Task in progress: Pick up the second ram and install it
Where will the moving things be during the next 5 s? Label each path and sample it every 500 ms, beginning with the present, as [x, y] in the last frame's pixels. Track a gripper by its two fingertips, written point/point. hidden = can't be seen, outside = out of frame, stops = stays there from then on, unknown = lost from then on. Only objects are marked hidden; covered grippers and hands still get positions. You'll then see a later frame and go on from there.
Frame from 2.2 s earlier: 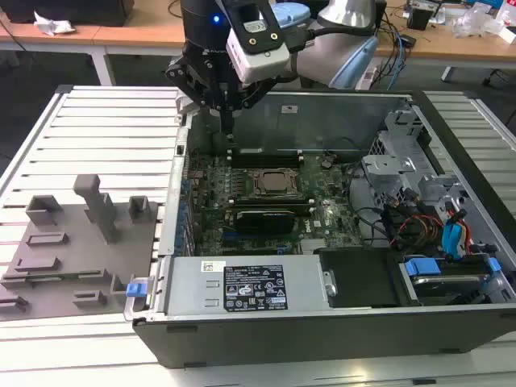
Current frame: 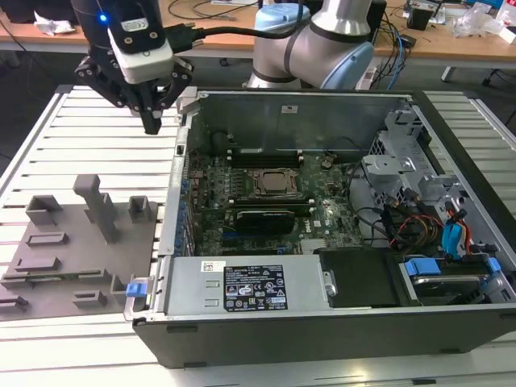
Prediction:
gripper: [141, 160]/[140, 160] [128, 161]/[128, 161] [114, 162]/[114, 162] [106, 163]/[105, 163] [96, 164]/[96, 164] [89, 165]/[88, 165] [79, 166]/[79, 166] [71, 167]/[71, 167] [56, 168]/[56, 168] [47, 169]/[46, 169] [32, 171]/[32, 171]

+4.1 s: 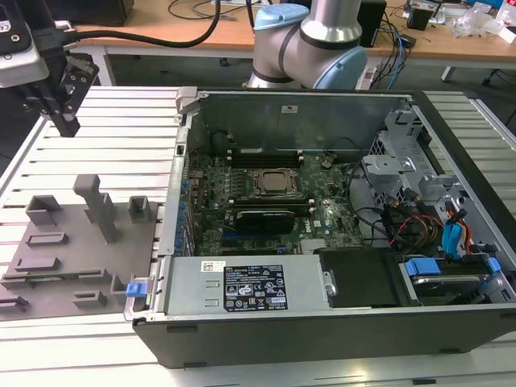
gripper: [53, 168]/[52, 168] [44, 169]/[43, 169] [30, 171]/[29, 171] [20, 172]/[19, 172] [9, 173]/[9, 173] [6, 174]/[6, 174] [5, 177]/[4, 177] [2, 181]/[2, 181] outside outside outside

